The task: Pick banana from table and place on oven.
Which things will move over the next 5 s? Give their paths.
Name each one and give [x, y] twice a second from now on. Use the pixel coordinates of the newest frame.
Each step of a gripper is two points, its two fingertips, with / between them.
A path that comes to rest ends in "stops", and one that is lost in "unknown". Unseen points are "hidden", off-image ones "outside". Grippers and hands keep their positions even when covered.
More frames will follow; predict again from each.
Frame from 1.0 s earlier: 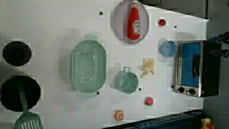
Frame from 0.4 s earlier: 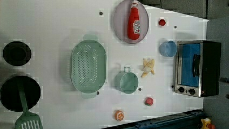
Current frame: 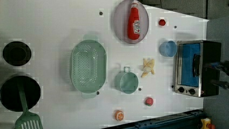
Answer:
peeled toy banana: [148, 67] [148, 67] [148, 67] [148, 67] [148, 67] [149, 65] [174, 61] [214, 58] [228, 57] [223, 60] [218, 71]
robot gripper: [204, 66]/[211, 82] [180, 64]/[187, 78] [157, 65]/[165, 77] [146, 67]/[153, 76] [142, 68]/[147, 73] [145, 68]/[149, 72] [168, 64]/[173, 69] [208, 62]/[214, 68] [223, 60]/[228, 67] [222, 60]/[226, 67] [227, 62]/[224, 71]

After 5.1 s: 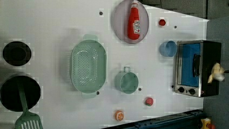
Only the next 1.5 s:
robot gripper: [228, 62]/[224, 72] [221, 64]/[228, 79] [224, 61]/[228, 77] outside

